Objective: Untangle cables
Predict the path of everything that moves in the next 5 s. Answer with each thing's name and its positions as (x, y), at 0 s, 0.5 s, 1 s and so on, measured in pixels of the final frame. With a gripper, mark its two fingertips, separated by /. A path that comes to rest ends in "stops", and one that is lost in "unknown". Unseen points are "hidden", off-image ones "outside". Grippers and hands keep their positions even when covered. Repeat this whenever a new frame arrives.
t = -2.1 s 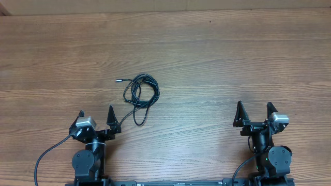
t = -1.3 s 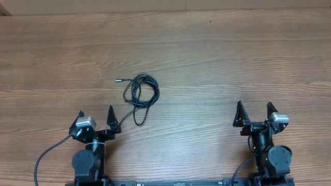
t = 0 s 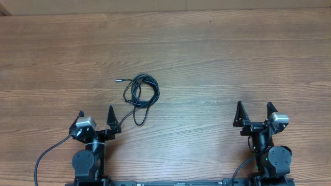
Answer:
robot's left gripper: (84, 111)/(111, 107) (84, 111)/(111, 107) (84, 111)/(111, 107) (84, 111)/(111, 107) (84, 111)/(111, 107) (84, 111)/(111, 107) (84, 111)/(111, 107) (84, 111)/(111, 107) (85, 109)/(111, 106) (93, 114)/(119, 113) (96, 108)/(124, 109)

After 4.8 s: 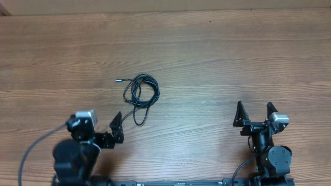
robot's left gripper: (92, 112)/(120, 112) (97, 99)/(125, 98) (108, 97)/(124, 94) (130, 95)/(130, 95) (134, 108)/(145, 106) (142, 114)/(154, 114) (147, 116)/(149, 116) (151, 101)/(151, 101) (144, 94)/(145, 94) (140, 87)/(153, 87) (156, 80)/(166, 79)

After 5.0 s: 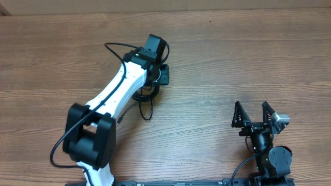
black cable bundle: (144, 93) (143, 92) (142, 92) (141, 92) (144, 89) (153, 80) (169, 77) (175, 76) stops
robot's left gripper: (156, 80)/(166, 79) (158, 88)/(165, 87) (154, 86)/(163, 85) (153, 88)/(162, 88) (155, 93)/(155, 93) (163, 75)/(164, 75) (172, 72)/(172, 72) (178, 73)/(178, 73) stops
robot's right gripper: (239, 103)/(263, 103) (238, 103)/(261, 104) (238, 103)/(261, 104) (238, 103)/(261, 104) (236, 103)/(260, 100) (225, 111)/(247, 104) (218, 100)/(237, 94) (203, 94)/(208, 91) (200, 78)/(203, 83) (197, 71)/(198, 75) (187, 68)/(189, 73)

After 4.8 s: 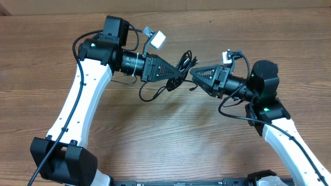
black cable bundle: (176, 76) (173, 79) (169, 82) (172, 85) (178, 88) (181, 96) (184, 103) (181, 105) (176, 104) (178, 105) (177, 106)
robot's left gripper: (178, 73)/(178, 73) (178, 74)/(178, 74) (178, 74)/(178, 74) (169, 75)/(169, 75) (145, 79)/(145, 79) (123, 85)/(123, 85) (146, 84)/(159, 85) (159, 85)/(172, 87) (169, 86)/(174, 87) (170, 87)/(170, 87) (172, 85)/(177, 89)
robot's right gripper: (191, 72)/(193, 77) (187, 64)/(189, 68) (187, 68)/(187, 68) (203, 87)/(203, 87) (214, 94)/(214, 94) (227, 96)/(227, 96) (209, 93)/(209, 93) (195, 89)/(195, 89) (189, 89)/(189, 89) stops

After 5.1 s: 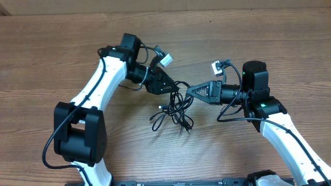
black cable bundle: (177, 106) (177, 105) (181, 104) (189, 102) (187, 105) (185, 107) (185, 110) (183, 99) (185, 103) (190, 114) (194, 121)
robot's left gripper: (175, 84)/(179, 89) (180, 92)/(180, 92) (164, 81)/(164, 81) (158, 79)/(164, 83) (171, 85)/(179, 89) (173, 85)/(183, 85) (183, 97)/(183, 97) (175, 82)/(175, 82) (178, 85)/(178, 85) (170, 83)/(189, 82) (175, 94)/(189, 92)
robot's right gripper: (189, 92)/(189, 92) (191, 90)/(191, 90) (205, 93)/(206, 94) (203, 89)/(203, 89) (193, 92)/(193, 92) (193, 92)/(193, 92) (193, 92)/(193, 92) (200, 94)/(203, 96) (198, 94)/(211, 100) (198, 98)/(211, 105) (202, 104)/(216, 112)

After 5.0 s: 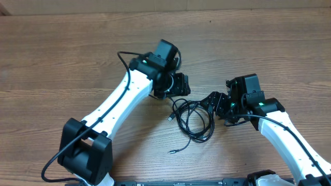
black cable bundle: (194, 121) (194, 121) (194, 121) (194, 121) (192, 120) (182, 108) (179, 102) (177, 99) (175, 96) (174, 92) (177, 93)
robot's left gripper: (175, 94)/(189, 92) (180, 104)/(188, 100) (178, 103)/(186, 98) (179, 104)/(187, 97) (182, 103)/(182, 103) (173, 80)/(174, 80) (179, 64)/(179, 64) (182, 69)/(182, 69) (180, 68)/(181, 68) (173, 70)/(173, 70) (176, 73)/(176, 72)
robot's right gripper: (202, 104)/(216, 112) (203, 105)/(217, 112) (203, 104)/(218, 112) (203, 104)/(218, 112) (203, 104)/(218, 112) (203, 104)/(217, 111) (194, 98)/(206, 105) (175, 95)/(185, 94) (179, 84)/(179, 84) (174, 83)/(180, 81) (175, 80)/(183, 79)

